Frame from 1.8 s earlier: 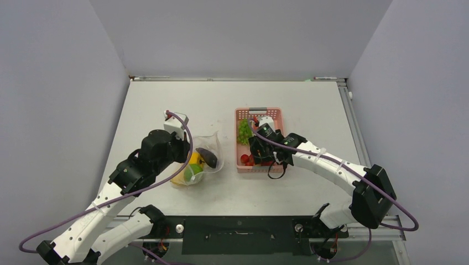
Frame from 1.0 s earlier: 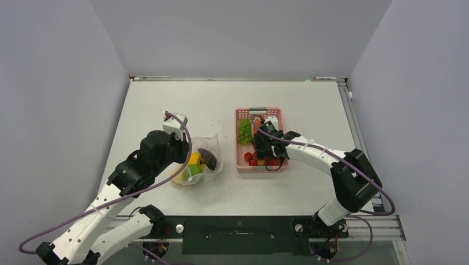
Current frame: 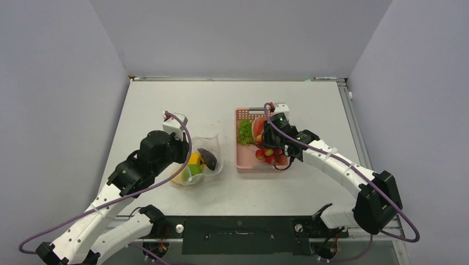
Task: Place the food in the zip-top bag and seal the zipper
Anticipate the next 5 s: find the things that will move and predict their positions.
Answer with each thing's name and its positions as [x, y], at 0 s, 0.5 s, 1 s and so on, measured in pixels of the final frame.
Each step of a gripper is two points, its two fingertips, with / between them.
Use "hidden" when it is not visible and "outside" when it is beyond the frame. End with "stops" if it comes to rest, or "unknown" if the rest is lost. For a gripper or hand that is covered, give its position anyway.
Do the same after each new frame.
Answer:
bunch of red fruit: [270, 150] [269, 145] [251, 144] [242, 147] [231, 150] [220, 154] [213, 157] [213, 159] [208, 167] [205, 169] [204, 169]
round green vegetable: [192, 172] [192, 172] [192, 172] [192, 172] [192, 172] [192, 172] [192, 172] [192, 172] [185, 172] [181, 170] [180, 170]
yellow fruit: [179, 177] [179, 177] [179, 177] [179, 177] [179, 177] [179, 177] [179, 177] [179, 176] [172, 170] stops
robot's right gripper: [266, 140]/[275, 139] [265, 134]/[275, 133] [250, 133]/[260, 129] [240, 134]/[249, 129] [221, 143]/[229, 136] [211, 144]/[220, 136] [210, 145]/[219, 138] [208, 146]/[216, 139] [197, 154]/[206, 147] [201, 154]/[217, 141] [218, 161]/[231, 153]

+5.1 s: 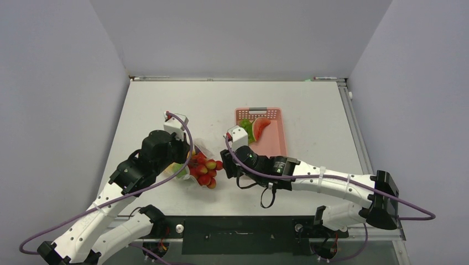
bunch of red fruit: [204, 169] [203, 169] [198, 168] [197, 162] [197, 162] [197, 165] [197, 165] [198, 163] [199, 162] [198, 169] [198, 170]
robot's right gripper: [223, 165]/[233, 159] [219, 177]/[225, 173] [196, 173]/[201, 170] [192, 163]/[197, 160] [191, 159]/[199, 155] [196, 155]/[205, 150] [200, 159]/[209, 154] [206, 156]/[213, 152] [210, 150]/[212, 149] [215, 141]/[218, 140] [220, 162]/[229, 157]

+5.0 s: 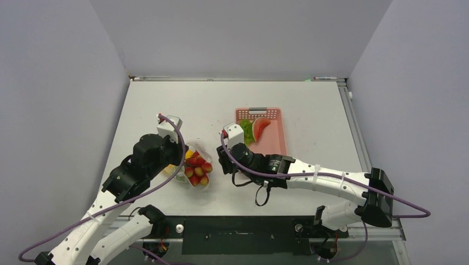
clear zip-top bag: [188, 164] [188, 164] [188, 163] [187, 163] [186, 160] [186, 160] [196, 157] [207, 157] [207, 153] stops
bunch of red fruit: [198, 170] [198, 170] [197, 169] [197, 167] [196, 164] [195, 162] [199, 154] [204, 151] [204, 149] stops
round green vegetable: [181, 173] [181, 173] [181, 173] [181, 173] [181, 172] [183, 172] [196, 172] [217, 172] [219, 167] [217, 165] [215, 165]
yellow fruit: [169, 170] [169, 170] [169, 169] [167, 169] [166, 169] [166, 171] [181, 175] [207, 184] [210, 179] [208, 176] [203, 176]
robot's left gripper: [187, 146]/[188, 146] [186, 145]/[187, 146] [186, 145]/[187, 145] [185, 145]/[187, 145] [186, 145]/[187, 146] [186, 145]/[187, 146] [184, 143]/[185, 144] [180, 143]/[181, 143] [183, 140]/[184, 140] [197, 152]/[198, 152] [182, 133]/[183, 133]
robot's right gripper: [220, 160]/[229, 154] [214, 178]/[224, 173] [204, 186]/[214, 182] [202, 188]/[212, 184] [203, 180]/[211, 179] [203, 177]/[204, 177] [215, 159]/[217, 159] [228, 144]/[230, 143] [226, 140]/[228, 139] [226, 149]/[228, 148] [221, 140]/[223, 139]

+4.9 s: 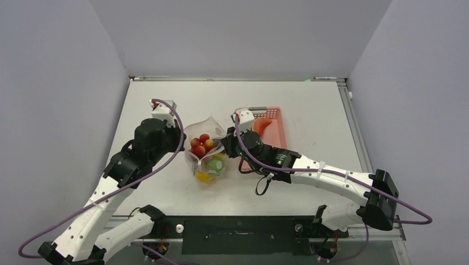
watermelon slice: [260, 128] [260, 128] [260, 128] hidden [260, 128] [261, 128] [261, 128] [261, 127] [262, 125] [264, 123] [266, 118]
yellow fruit: [204, 176] [199, 175] [194, 174] [191, 173] stops
robot's right gripper: [222, 140]/[224, 139] [216, 144]/[219, 143] [214, 142]/[222, 139] [230, 127]/[246, 123] [252, 125]/[270, 126] [256, 130]/[268, 136] [257, 131]/[266, 138] [255, 130]/[262, 137] [257, 132]/[260, 135] [258, 131]/[260, 134] [262, 127]/[264, 129]

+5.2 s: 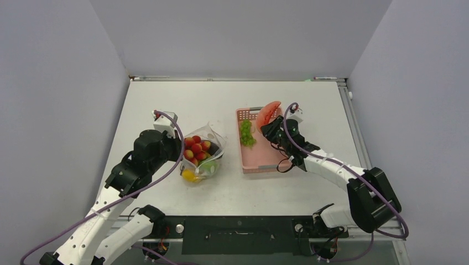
watermelon slice: [267, 116] [248, 112] [230, 126] [216, 145] [210, 151] [210, 158] [208, 160] [205, 157] [204, 155] [200, 152] [199, 153]
robot's left gripper: [184, 143]/[185, 143] [184, 143]/[185, 144] [185, 144]/[186, 144] [187, 145]/[188, 145] [189, 146]/[190, 146] [190, 146]/[191, 146] [191, 146]/[192, 146] [192, 146]/[193, 147] stops
robot's right gripper: [262, 128]/[265, 129] [251, 127]/[255, 127] [240, 141]/[243, 139] [229, 158]/[231, 155] [223, 163]/[225, 160] [224, 170]/[226, 168] [224, 176]/[226, 174] [216, 171]/[218, 169] [211, 166]/[214, 165] [202, 162]/[205, 162] [193, 165]/[196, 165]

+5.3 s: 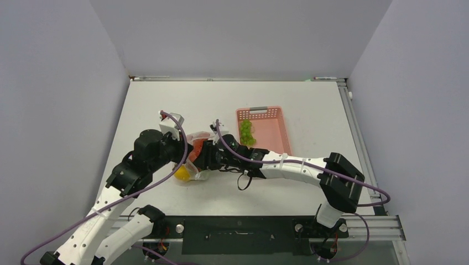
green grapes: [248, 132] [248, 132] [248, 132] [248, 132] [248, 132] [248, 132] [248, 131] [253, 132] [252, 122] [243, 126] [237, 129]
robot's right gripper: [194, 164]/[200, 163] [199, 159]/[209, 157] [225, 139]/[236, 137] [246, 128]/[259, 126] [246, 132]/[258, 132] [242, 130]/[253, 130] [244, 131]/[249, 131] [250, 130]/[252, 130] [250, 118]/[253, 117] [242, 119]/[245, 118] [231, 135]/[234, 133]

